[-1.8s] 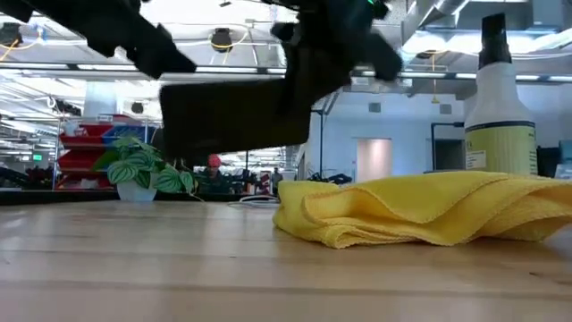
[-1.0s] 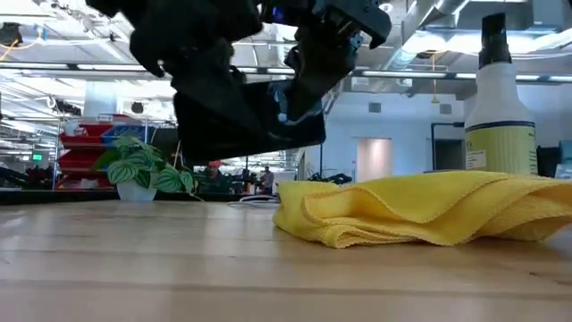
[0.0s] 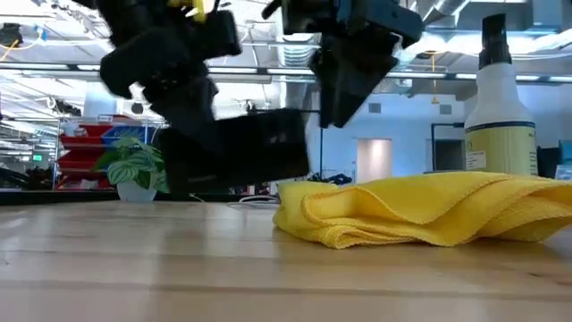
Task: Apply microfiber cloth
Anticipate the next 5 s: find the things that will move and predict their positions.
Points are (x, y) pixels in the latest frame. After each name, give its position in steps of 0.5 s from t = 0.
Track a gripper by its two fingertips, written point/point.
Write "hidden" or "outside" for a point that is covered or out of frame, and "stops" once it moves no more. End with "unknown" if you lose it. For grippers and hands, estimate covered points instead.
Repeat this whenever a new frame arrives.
black smartphone: (234, 150) (212, 106) (205, 97) (204, 126) (209, 119) (230, 81) (236, 76) (238, 77) (242, 71) (245, 61) (247, 51)
yellow microfiber cloth: (427, 209) (427, 209) (427, 210) (421, 211) (376, 177) (301, 47) (322, 59) (325, 51) (297, 54) (288, 61) (285, 67)
left gripper: (222, 152)/(211, 148) (201, 101)/(196, 105) (197, 89)/(192, 96) (195, 122)/(190, 128) (203, 112)/(198, 118) (232, 74)/(226, 79) (237, 69)/(231, 74) (235, 71)/(230, 76) (236, 66)/(231, 71) (238, 56)/(233, 61) (240, 45)/(236, 50)
right gripper: (341, 126)/(324, 127) (367, 138)/(356, 135) (373, 170)/(363, 163) (373, 207)/(358, 197) (331, 180)/(318, 170) (271, 23)/(264, 16) (293, 49)/(286, 41) (301, 41)/(295, 34) (269, 48)/(263, 38) (257, 54)/(250, 45) (251, 60)/(244, 51)

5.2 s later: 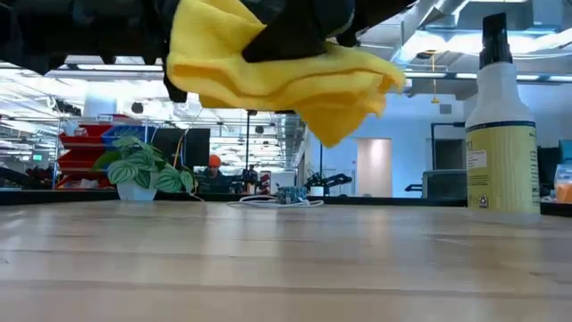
black smartphone: (248, 47) (248, 43) (251, 46) (253, 52) (251, 64) (250, 70) (251, 67) (253, 62) (253, 58) (253, 58) (255, 47)
yellow microfiber cloth: (284, 70) (274, 66) (309, 49) (339, 26) (345, 34) (322, 26) (311, 20) (301, 15) (297, 18) (304, 17) (302, 32)
left gripper: (241, 40)/(237, 46) (241, 37)/(237, 42) (244, 42)/(240, 47) (243, 49)/(238, 54) (240, 60)/(235, 65) (237, 65)/(233, 71) (237, 63)/(232, 68) (239, 58)/(235, 63) (240, 55)/(236, 60) (240, 55)/(236, 60) (243, 44)/(239, 50)
right gripper: (249, 62)/(242, 54) (243, 62)/(237, 54) (281, 44)/(275, 37) (316, 18)/(310, 11) (315, 21)/(309, 14) (285, 7)/(279, 1) (280, 7)/(274, 1) (270, 3)/(265, 0) (263, 11)/(257, 7) (266, 7)/(261, 2) (267, 28)/(261, 20)

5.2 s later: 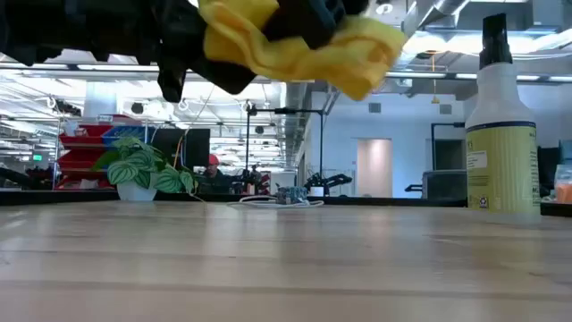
black smartphone: (256, 40) (256, 42) (256, 43) (255, 46) (257, 38) (257, 37) (256, 43) (254, 48) (250, 53) stops
yellow microfiber cloth: (302, 38) (344, 2) (309, 14) (286, 33) (312, 39) (277, 86) (347, 167) (407, 219) stops
left gripper: (245, 38)/(240, 43) (243, 39)/(239, 45) (244, 40)/(239, 45) (244, 43)/(239, 48) (245, 36)/(241, 42) (246, 35)/(241, 40) (245, 38)/(241, 44) (245, 43)/(240, 49) (244, 48)/(240, 54) stops
right gripper: (268, 39)/(262, 31) (322, 0)/(316, 0) (277, 8)/(271, 4) (248, 29)/(242, 21) (275, 36)/(269, 28) (240, 86)/(232, 77) (308, 155)/(293, 138) (366, 197)/(347, 174) outside outside (514, 69)/(471, 61)

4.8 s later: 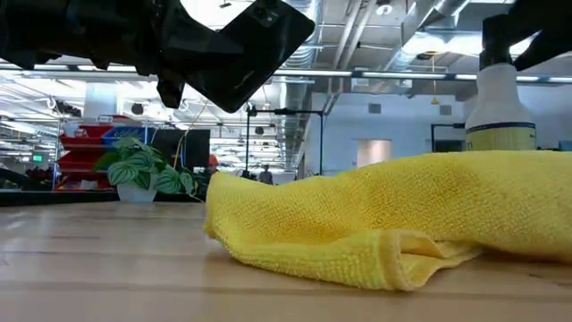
black smartphone: (250, 54) (250, 55) (251, 56) (257, 63) (259, 65) (260, 60) (256, 62) (232, 57) (183, 33) (172, 11) (165, 10)
yellow microfiber cloth: (407, 219) (407, 219) (406, 219) (391, 221) (347, 227) (347, 227) (347, 227) (347, 227) (335, 225) (275, 209) (220, 190)
spray bottle with yellow-green label: (500, 123) (502, 124) (485, 115) (421, 100) (365, 102) (358, 109) (361, 111) (361, 111) (360, 111) (354, 109) (345, 111)
left gripper: (244, 49)/(240, 55) (244, 50)/(240, 55) (246, 53)/(242, 58) (254, 63)/(248, 68) (258, 64)/(253, 69) (261, 60)/(256, 64) (256, 62)/(251, 67) (226, 59)/(221, 63) (176, 34)/(171, 39) (162, 12)/(157, 16) (153, 12)/(147, 17)
right gripper: (517, 69)/(483, 54) (509, 68)/(460, 67) (487, 53)/(446, 57) (419, 24)/(383, 37) (363, 18)/(320, 23) (371, 40)/(315, 25) (383, 63)/(318, 11) outside (247, 181)/(209, 150) (111, 220)/(62, 221) (124, 197)/(93, 182)

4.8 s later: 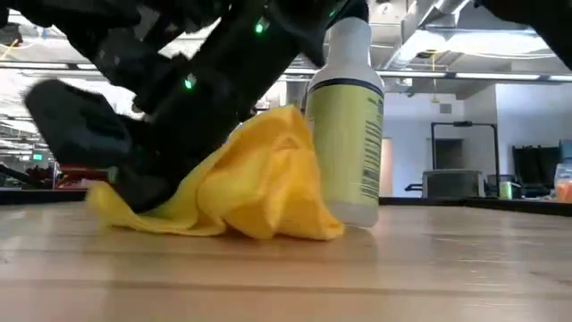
black smartphone: (165, 4) (165, 19) (170, 33) (189, 78) (221, 118) (241, 140) (242, 140) (250, 139) (254, 139) (261, 133) (270, 123)
yellow microfiber cloth: (228, 183) (209, 200) (206, 204) (206, 204) (214, 201) (221, 199) (221, 199) (232, 200) (237, 200) (243, 201) (249, 203)
spray bottle with yellow-green label: (345, 110) (344, 112) (343, 113) (343, 114) (343, 115) (342, 115) (342, 115) (355, 120) (367, 120) (404, 111) (460, 96)
left gripper: (152, 7)/(147, 12) (153, 20)/(148, 24) (158, 32)/(154, 37) (183, 81)/(178, 86) (213, 122)/(208, 126) (231, 143)/(226, 148) (232, 143)/(228, 148) (240, 142)/(235, 146) (244, 141)/(240, 146) (252, 138)/(247, 141) (263, 131)/(258, 134)
right gripper: (147, 210)/(121, 192) (88, 177)/(51, 168) outside outside outside (438, 33)/(425, 29) (381, 52)/(337, 33) (374, 53)/(322, 45) (385, 64)/(324, 55) (407, 49)/(348, 42) (435, 14)/(387, 12)

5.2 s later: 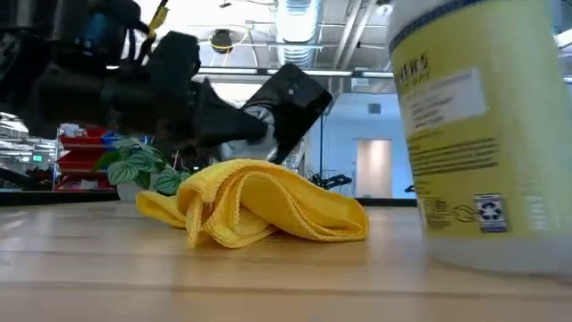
black smartphone: (273, 119) (276, 81) (279, 43) (279, 45) (278, 47) (278, 46) (276, 28) (274, 11) (273, 0) (273, 3) (273, 7)
yellow microfiber cloth: (252, 203) (244, 203) (237, 203) (240, 203) stops
spray bottle with yellow-green label: (483, 89) (417, 92) (351, 95) (365, 92) (373, 93) (377, 94) (381, 91) (385, 88) (386, 90) (388, 95) (393, 93)
left gripper: (267, 129)/(262, 131) (272, 85)/(266, 89) (276, 41)/(271, 46) (276, 42)/(271, 47) (276, 45)/(271, 50) (275, 45)/(270, 50) (273, 28)/(268, 33) (271, 10)/(266, 16) (270, 0)/(265, 5) stops
right gripper: (447, 0)/(402, 0) (407, 0)/(362, 0) (366, 0)/(322, 0) (377, 0)/(330, 4) (385, 0)/(333, 6) (381, 0)/(328, 17) (386, 0)/(337, 10) (390, 0)/(345, 4) (393, 0)/(350, 0) (399, 2)/(352, 6) (407, 4)/(357, 14)

